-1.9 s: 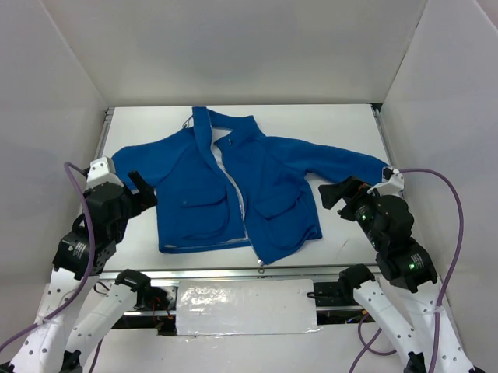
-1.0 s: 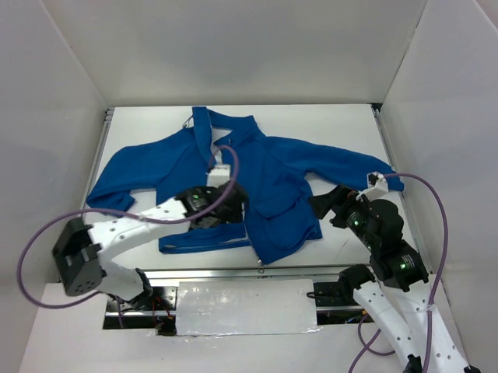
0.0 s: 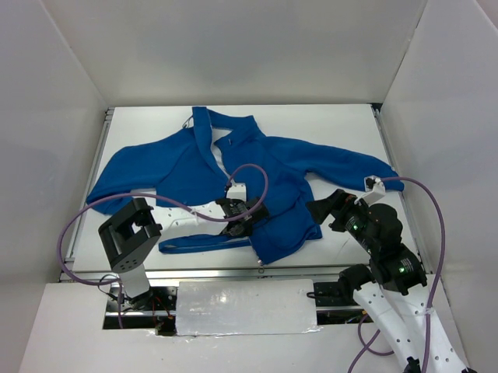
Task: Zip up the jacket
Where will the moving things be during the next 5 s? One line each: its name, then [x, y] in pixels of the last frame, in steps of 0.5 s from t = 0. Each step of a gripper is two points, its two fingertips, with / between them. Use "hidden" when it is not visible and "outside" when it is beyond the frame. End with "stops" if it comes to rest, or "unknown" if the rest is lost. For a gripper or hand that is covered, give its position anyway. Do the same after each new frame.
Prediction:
left gripper: [264, 215]/[250, 234] [260, 220]/[248, 235] [256, 226]/[248, 235] [251, 226]/[245, 234] [240, 225]/[236, 232] [228, 225]/[228, 230] [230, 226]/[230, 231] [235, 228]/[234, 232] [236, 229]/[234, 233] [230, 229]/[226, 235] [226, 229]/[219, 238]
right gripper: [306, 204]/[317, 224] [306, 204]/[317, 224] [306, 204]/[317, 224] [300, 204]/[311, 223] [265, 206]/[276, 220] [231, 209]/[240, 217] [225, 209]/[231, 214] [225, 209]/[227, 212] [223, 208]/[226, 211] [226, 218]/[229, 221] [237, 226]/[247, 231]

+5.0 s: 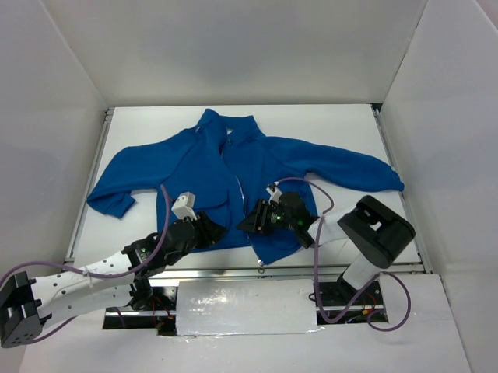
left gripper: [226, 229]/[219, 238] [225, 230]/[219, 239] [225, 230]/[219, 239] [225, 230]/[219, 239] [230, 234]/[223, 243] [235, 238]/[227, 248] [236, 239]/[226, 250] [234, 238]/[223, 249] [234, 236]/[225, 245] [234, 236]/[226, 244] [232, 237]/[228, 242]
right gripper: [237, 226]/[247, 231] [243, 228]/[253, 234] [240, 232]/[250, 237] [240, 231]/[246, 236] [238, 227]/[242, 231] [235, 224]/[237, 227] [233, 224]/[235, 227] stops

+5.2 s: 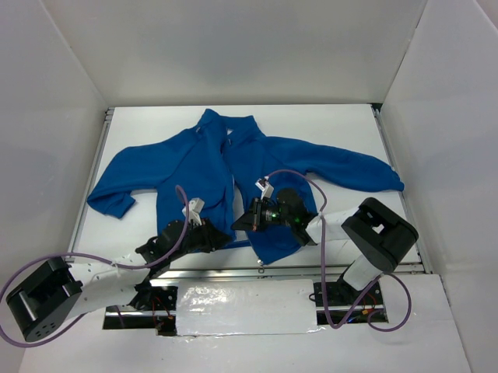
left gripper: [232, 237]/[230, 240] [228, 233]/[226, 236] [224, 228]/[222, 232] [220, 227]/[218, 231] [217, 230]/[216, 233] [219, 230]/[217, 234] [220, 230]/[218, 233] [221, 228]/[220, 232] [227, 220]/[225, 224] [229, 221]/[227, 225] [231, 222]/[230, 225]
right gripper: [230, 226]/[233, 229] [240, 230]/[244, 234] [252, 234]/[258, 240] [257, 242]/[265, 251] [253, 247]/[263, 259] [255, 254]/[261, 263] [252, 252]/[257, 258] [249, 247]/[252, 251] [242, 232]/[245, 236] [239, 228]/[242, 233] [237, 227]/[240, 232]

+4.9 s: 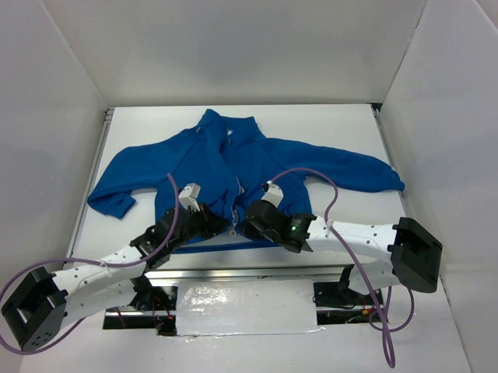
left gripper: [231, 222]/[230, 225] [231, 222]/[229, 226] [230, 224]/[229, 227] [231, 225]/[229, 228] [231, 227]/[229, 230] [232, 232]/[230, 235] [233, 238]/[231, 241] [234, 240]/[231, 243] stops
right gripper: [237, 227]/[240, 232] [237, 227]/[241, 232] [238, 228]/[241, 232] [238, 228]/[241, 232] [239, 228]/[242, 232] [238, 229]/[241, 233] [236, 229]/[240, 234] [235, 228]/[241, 235] [232, 228]/[242, 238] [237, 254]/[252, 262] [230, 257]/[245, 265]

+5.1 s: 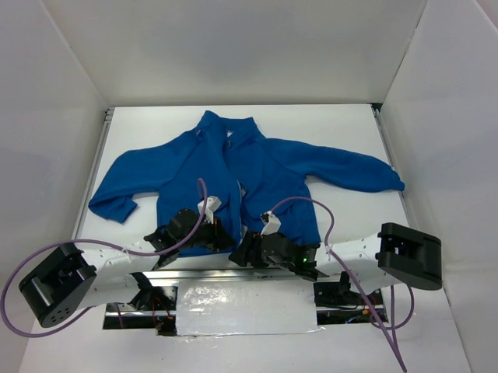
right gripper: [229, 258]/[243, 266] [228, 254]/[240, 264] [231, 253]/[241, 262] [236, 251]/[239, 256] [236, 252]/[238, 255] [236, 252]/[238, 255] [237, 249]/[240, 253] [238, 249]/[240, 253] [241, 245]/[244, 248] [245, 237]/[247, 240] [246, 226]/[247, 229]

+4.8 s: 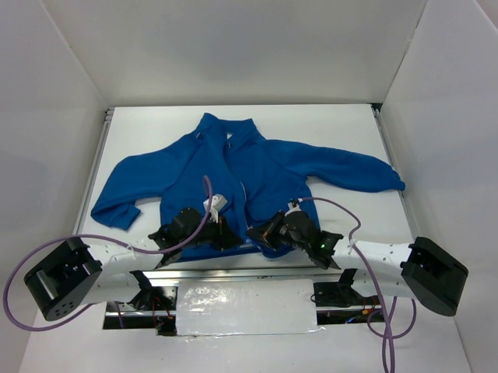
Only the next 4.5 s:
blue jacket: [240, 188] [241, 188] [242, 189] [243, 188] [252, 180] [255, 176] [253, 181] stops
left gripper: [244, 241]/[241, 244] [243, 244]/[240, 247] [237, 246]/[234, 249] [233, 247]/[231, 250] [230, 248]/[227, 251] [224, 245]/[222, 249] [211, 233]/[223, 251] [202, 203]/[216, 232] [157, 163]/[178, 194] [103, 157]/[136, 186]
right gripper: [247, 232]/[248, 235] [244, 219]/[246, 222] [241, 183]/[243, 186] [242, 147]/[243, 150] [256, 96]/[258, 99] [266, 84]/[268, 87] [272, 72]/[276, 79] [289, 88]/[299, 100] [322, 143]/[331, 168] [338, 189]/[345, 218]

